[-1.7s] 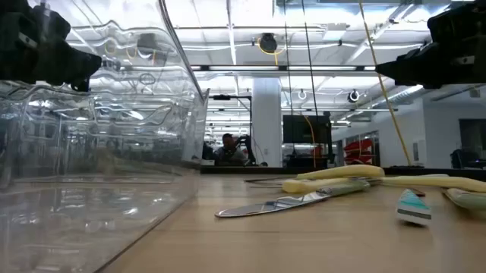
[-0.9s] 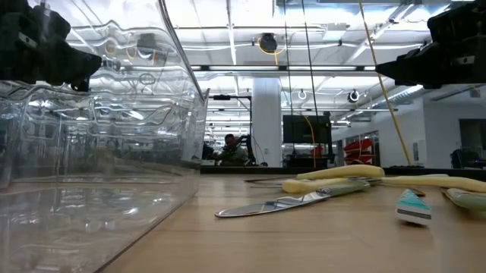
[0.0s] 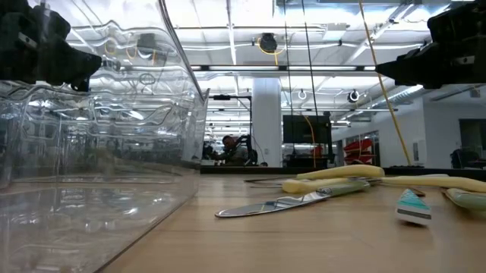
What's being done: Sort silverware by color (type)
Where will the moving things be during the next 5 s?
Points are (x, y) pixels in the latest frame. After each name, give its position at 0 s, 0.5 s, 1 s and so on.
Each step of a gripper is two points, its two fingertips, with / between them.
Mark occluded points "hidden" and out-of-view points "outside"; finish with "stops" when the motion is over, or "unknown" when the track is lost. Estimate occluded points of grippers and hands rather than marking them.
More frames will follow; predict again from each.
robot's left gripper: (115, 65)/(114, 64) (115, 65)/(114, 64) (115, 65)/(114, 64) (115, 65)/(114, 64) (115, 65)/(114, 64) (115, 65)/(114, 64) (115, 65)/(114, 64) (116, 59)/(114, 57) (117, 43)/(116, 41) (131, 48)/(130, 47) (147, 52)/(146, 50)
robot's right gripper: (378, 77)/(378, 77) (378, 77)/(378, 77) (378, 77)/(378, 77) (378, 77)/(378, 77) (379, 33)/(379, 34) outside (361, 24)/(361, 24) (352, 77)/(352, 77) (344, 120)/(344, 120) (347, 133)/(346, 133) (338, 160)/(338, 159)

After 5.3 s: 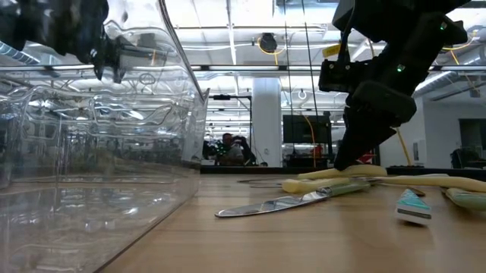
yellow-handled knife: (320, 174) (314, 175) (318, 153) (321, 131) (316, 88) (306, 64) (295, 40) (286, 41) (285, 45) (283, 43) (281, 41)
yellow-handled knife: (406, 180) (406, 180) (416, 181) (426, 181) (430, 181) stops
turquoise-handled utensil: (412, 204) (412, 204) (407, 203) (403, 202) stops
robot's left gripper: (152, 61)/(151, 59) (154, 54)/(154, 53) (154, 55)/(154, 53) (154, 54)/(153, 53) (149, 21)/(148, 19) (153, 14)/(152, 13) (168, 5)/outside outside (210, 2)/outside (200, 23)/(210, 7) (200, 8)/outside
robot's right gripper: (339, 164)/(339, 162) (342, 176)/(342, 174) (346, 183)/(345, 182) (354, 148)/(352, 148) (355, 89)/(353, 91) (345, 73)/(343, 74) (330, 60)/(328, 59) (323, 65)/(321, 63) (323, 68)/(321, 66) (323, 69)/(321, 66) (318, 62)/(316, 58)

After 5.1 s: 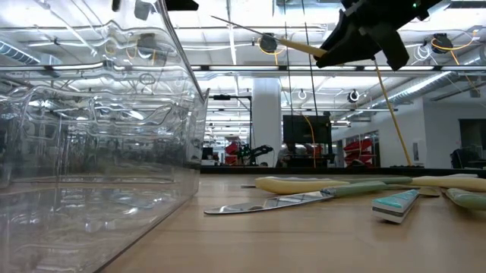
yellow-handled knife: (280, 41) (272, 37) (264, 33) (260, 28) (260, 25) (260, 25) (243, 21) hidden hidden hidden hidden
robot's left gripper: (200, 4)/outside outside outside (283, 29)/(291, 42) (275, 43)/(280, 53) (277, 49)/(278, 52) (260, 45)/(261, 47) outside outside outside outside
robot's right gripper: (319, 62)/(317, 57) (314, 69)/(312, 63) (306, 55)/(305, 49) (305, 53)/(303, 47) (305, 52)/(303, 47) (304, 53)/(303, 47) (306, 56)/(302, 44) (308, 51)/(307, 37) (308, 50)/(307, 37) (313, 50)/(310, 38) (330, 45)/(324, 36)

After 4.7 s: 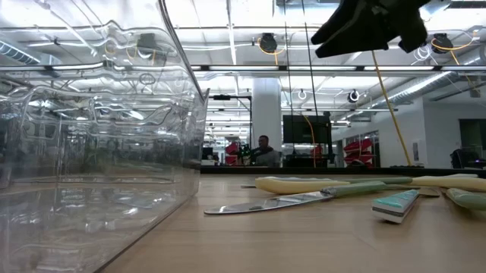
yellow-handled knife: hidden hidden hidden (6, 16) (2, 32) (2, 50) (2, 69) hidden hidden hidden hidden
robot's left gripper: outside outside (5, 21)/(8, 17) outside outside outside outside outside outside outside outside
robot's right gripper: (320, 52)/(316, 41) (332, 43)/(325, 35) (333, 43)/(327, 36) (334, 44)/(329, 40) (339, 44)/(333, 46) (343, 43)/(336, 51) (345, 43)/(337, 52) (345, 43)/(338, 52) (347, 43)/(338, 53) (347, 43)/(338, 53) (384, 49)/(360, 62)

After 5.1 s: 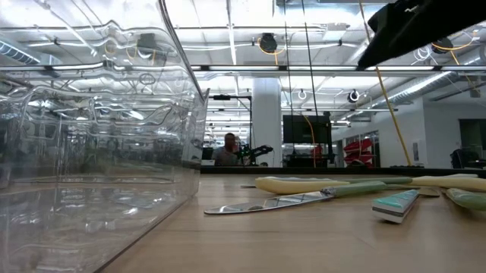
yellow-handled knife: (430, 181) (430, 181) (430, 181) (430, 181) (430, 181) (428, 181) (427, 180) (427, 181) (427, 181) (427, 181) (420, 172)
robot's right gripper: (389, 55)/(364, 66) (424, 121)/(418, 118) (450, 151)/(447, 145) (454, 166)/(449, 158) (454, 178)/(450, 167) (460, 180)/(455, 167) (466, 179)/(458, 167) (475, 175)/(469, 168) (467, 172)/(460, 161) outside/(483, 184) (477, 168)/(473, 164)

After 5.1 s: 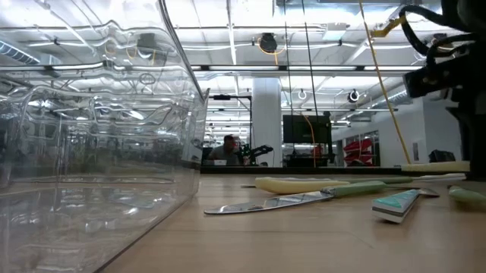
yellow-handled knife: (416, 168) (384, 117) (359, 89) (329, 48) (312, 26) (311, 22) (311, 26) (311, 30) (311, 33) (309, 33) (299, 40)
robot's left gripper: outside outside outside outside outside (328, 5)/outside (339, 37)/(363, 24) (331, 44)/(352, 34) (330, 46)/(342, 40) (317, 47)/(338, 41) (311, 63)/(317, 62)
robot's right gripper: (474, 162)/(470, 158) (438, 120)/(433, 119) (417, 102)/(411, 101) (390, 78)/(383, 78) (373, 64)/(367, 64) stops

